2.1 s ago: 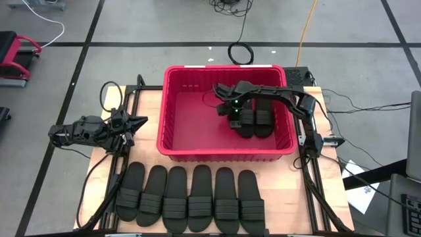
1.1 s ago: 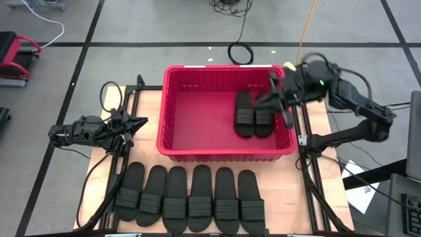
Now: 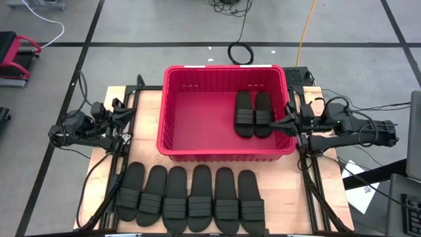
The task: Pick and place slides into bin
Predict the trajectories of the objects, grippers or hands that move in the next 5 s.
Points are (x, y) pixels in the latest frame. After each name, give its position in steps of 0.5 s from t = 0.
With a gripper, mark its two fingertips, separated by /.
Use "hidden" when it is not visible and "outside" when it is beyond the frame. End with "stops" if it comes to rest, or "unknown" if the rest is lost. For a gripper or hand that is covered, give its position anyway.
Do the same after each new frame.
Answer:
robot's left gripper: (136, 109)/(136, 110) (131, 106)/(131, 107) (132, 107)/(132, 108) (135, 109)/(135, 110) (143, 114)/(142, 115) (154, 143)/(153, 144) (163, 149)/(161, 154) (171, 150)/(168, 156) (162, 174)/(158, 180) (134, 190)/(131, 195) (133, 197)/(130, 203)
robot's right gripper: (271, 126)/(271, 126) (278, 129)/(278, 129) (283, 125)/(283, 125) (279, 124)/(279, 124) stops

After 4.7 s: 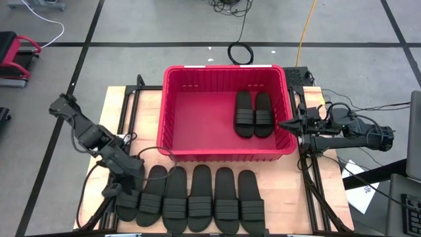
black slide sandal: (130, 192) (130, 192) (130, 192) (130, 192) (127, 198) (130, 188) (146, 164) (169, 138) (192, 112) (195, 110) (194, 114)
robot's left gripper: (134, 190)/(131, 196) (133, 195)/(129, 204) (131, 186)/(127, 199) (131, 198)/(127, 207) (124, 208)/(124, 208) (126, 205)/(126, 205) (153, 144)/(153, 145) (182, 108)/(182, 108) (194, 111)/(194, 111) (196, 118)/(196, 118) (196, 121)/(196, 121)

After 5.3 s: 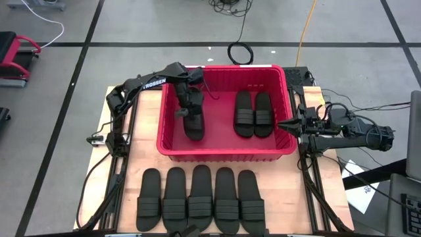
robot's left gripper: (194, 120)/(194, 120) (195, 122)/(195, 122) (194, 122)/(194, 122) (194, 120)/(193, 124) (197, 99)/(194, 108) (156, 97)/(155, 102) (151, 96)/(151, 96) (163, 129)/(163, 129) (149, 169)/(149, 169) (143, 187)/(141, 191) (144, 193)/(140, 203)

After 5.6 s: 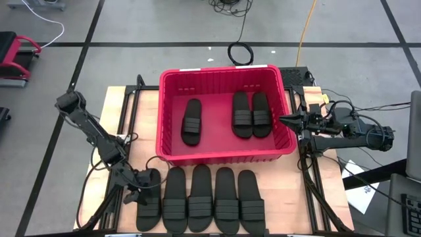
black slide sandal: (149, 200) (149, 200) (145, 209) (146, 152) (137, 116) (144, 126) (137, 107) (144, 95) (177, 96) (189, 100) (202, 105)
robot's left gripper: (150, 199)/(146, 208) (147, 209)/(143, 215) (138, 222)/(138, 222) (141, 164)/(141, 164) (133, 124)/(133, 124) (139, 134)/(139, 134) (133, 115)/(133, 115) (141, 112)/(141, 112) (175, 105)/(175, 105) (201, 106)/(201, 106) (206, 108)/(206, 108)
robot's right gripper: (279, 120)/(279, 118) (279, 119)/(279, 118) (280, 119)/(280, 118) (280, 118)/(280, 116) (281, 113)/(281, 112) (283, 108)/(283, 107) (276, 111)/(277, 109) stops

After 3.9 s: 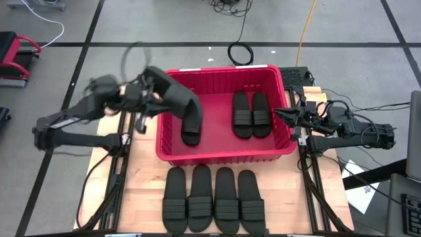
black slide sandal: (174, 95) (187, 100) (199, 104) (212, 108) (213, 115) (213, 121) (210, 122) stops
robot's left gripper: (172, 106)/(172, 106) (196, 107)/(196, 107) (206, 107)/(206, 107) (211, 116)/(211, 116) (214, 123)/(214, 123) (213, 125)/(213, 125) (209, 129)/(209, 129) (210, 128)/(209, 128) (212, 119)/(212, 123) (198, 107)/(198, 110) (179, 121)/(179, 121)

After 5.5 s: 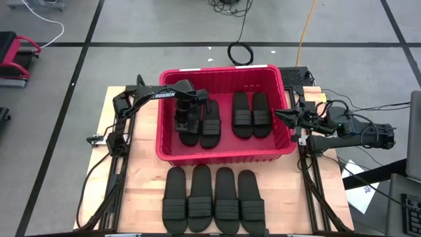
pink plastic bin: (224, 115) (224, 115) (224, 115) (224, 115) (224, 115) (218, 115) (216, 115) stops
robot's left gripper: (180, 128)/(180, 128) (182, 128)/(182, 128) (182, 128)/(182, 128) (179, 124)/(179, 124) (176, 123)/(176, 123) (182, 126)/(182, 127) (188, 114)/(188, 115) (210, 108)/(210, 111) (203, 116)/(202, 123) (205, 127)/(204, 130) (213, 121)/(213, 121)
robot's right gripper: (275, 113)/(275, 112) (283, 97)/(283, 97) (294, 95)/(294, 95) (288, 108)/(288, 108) (286, 111)/(286, 111) (281, 114)/(281, 114) (280, 114)/(280, 114) stops

